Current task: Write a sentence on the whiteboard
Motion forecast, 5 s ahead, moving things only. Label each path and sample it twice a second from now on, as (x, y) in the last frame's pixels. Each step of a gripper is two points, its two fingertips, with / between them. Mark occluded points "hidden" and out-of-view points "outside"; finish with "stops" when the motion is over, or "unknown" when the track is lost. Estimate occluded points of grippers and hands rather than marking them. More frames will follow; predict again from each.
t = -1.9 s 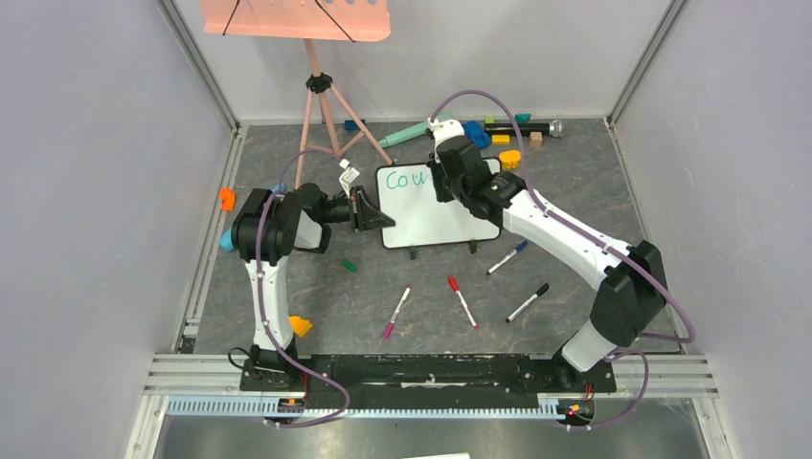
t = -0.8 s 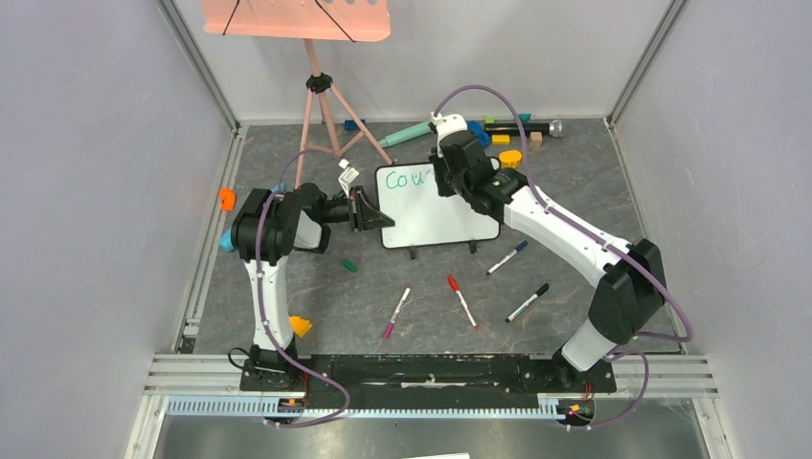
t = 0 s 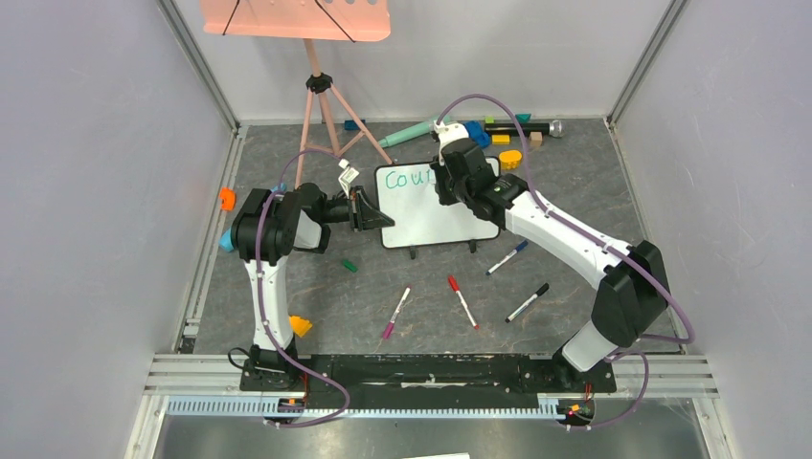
green marker: (434, 167) (435, 161) (436, 158) (444, 159) (446, 160) (444, 160) (443, 160) (444, 160) (445, 160) stops
robot's right gripper: (441, 186)/(443, 186) (440, 178)/(442, 177) (443, 175)/(445, 174) (451, 177)/(453, 176) (451, 178)/(453, 177) (451, 176)/(453, 176) (448, 178)/(450, 178) (451, 183)/(453, 182) (452, 176)/(454, 176) (456, 184)/(458, 183) (457, 184)/(459, 183)

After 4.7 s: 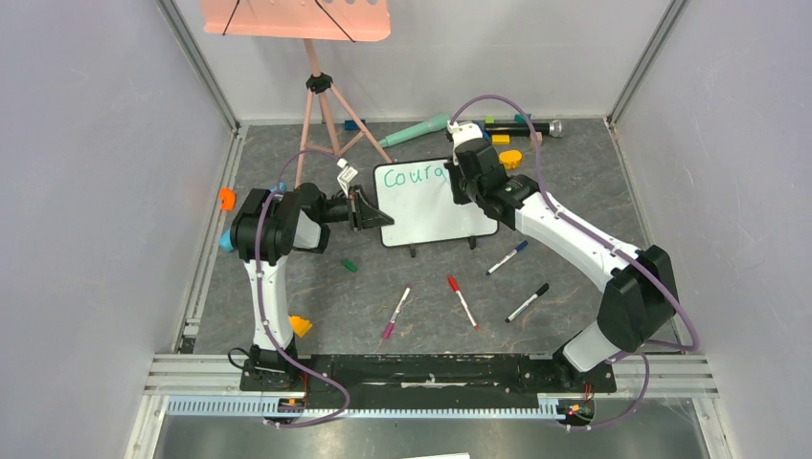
green marker: (448, 166) (453, 162) (457, 160) (457, 160) (457, 160) (457, 161) (459, 166) (460, 170) (465, 166) (474, 158) (472, 155)
robot's right gripper: (457, 185)/(459, 185) (458, 180)/(460, 179) (464, 177)/(466, 176) (461, 170)/(463, 169) (460, 179)/(462, 178) (464, 175)/(466, 174) (465, 175)/(467, 175) (466, 195)/(468, 194) (460, 188)/(462, 188) (471, 178)/(473, 177) (471, 176)/(473, 175)

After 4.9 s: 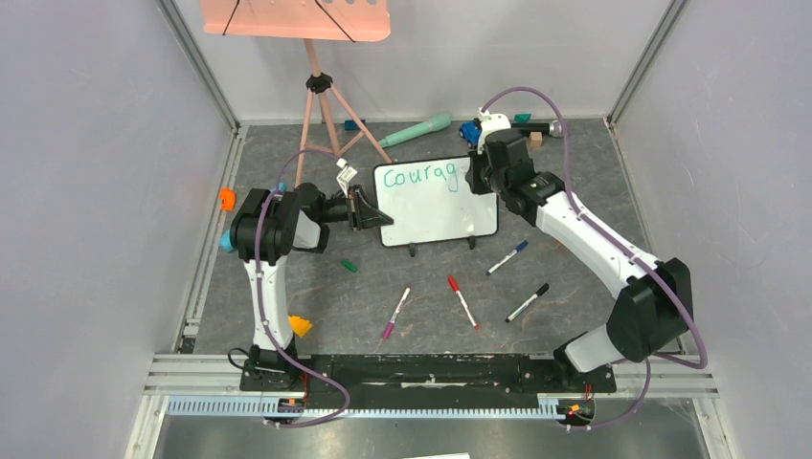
green marker: (472, 155) (471, 155) (478, 151) (477, 150) (476, 154) (479, 159) (485, 163) (489, 167) (459, 184) (418, 189) (401, 191)
robot's right gripper: (471, 175)/(473, 175) (472, 175)/(474, 174) (479, 171)/(481, 171) (475, 170)/(477, 169) (472, 176)/(474, 176) (479, 182)/(481, 182) (484, 173)/(486, 173) (478, 184)/(480, 184) (458, 201)/(460, 200) (417, 204)/(418, 203) (411, 203)/(413, 202)

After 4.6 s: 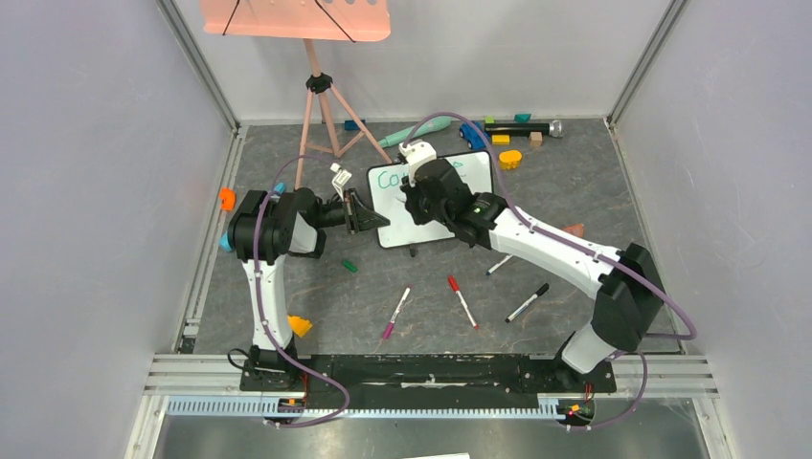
green marker: (405, 189) (399, 192) (393, 195) (390, 194) (389, 194) (390, 194) (391, 191) (391, 190) (391, 191) (391, 192) (392, 204)

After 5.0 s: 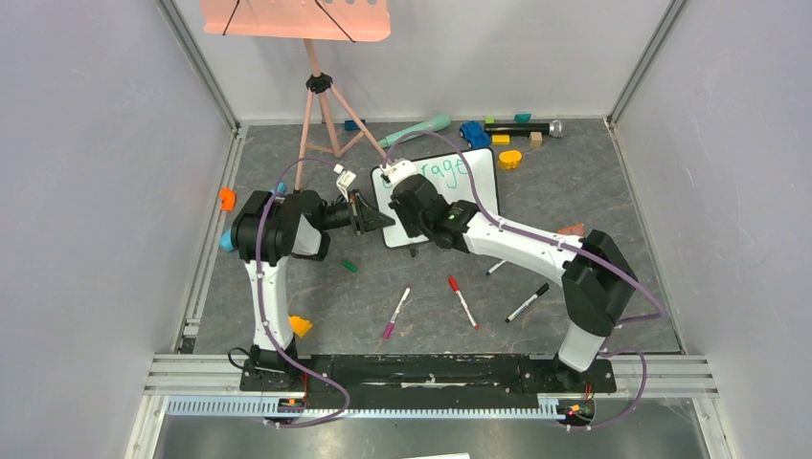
green marker: (393, 205) (397, 201) (400, 197) (400, 196) (401, 197) (403, 200) (402, 195) (404, 191) (423, 195) (439, 196) (441, 188)
robot's right gripper: (409, 217)/(411, 216) (414, 219)/(416, 218) (417, 209)/(419, 208) (419, 206)/(421, 205) (417, 209)/(419, 208) (424, 214)/(426, 213) (422, 204)/(423, 203) (416, 204)/(418, 203) (432, 201)/(434, 200) (450, 211)/(452, 210) (450, 205)/(452, 204)

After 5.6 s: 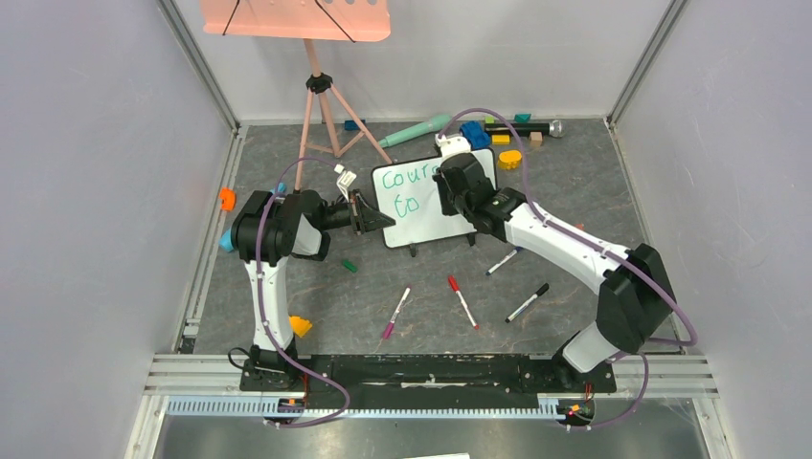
green marker: (436, 179) (438, 184) (442, 190) (442, 191) (441, 187) (444, 184) (446, 181) (445, 182) (448, 184) (455, 178) (459, 174)
robot's right gripper: (445, 195)/(447, 195) (446, 203)/(448, 202) (449, 214)/(451, 214) (449, 206)/(451, 206) (450, 206)/(452, 205) (455, 203)/(457, 203) (454, 198)/(456, 198) (452, 200)/(454, 199) (453, 207)/(455, 207) (457, 207)/(459, 206) (464, 190)/(466, 189)

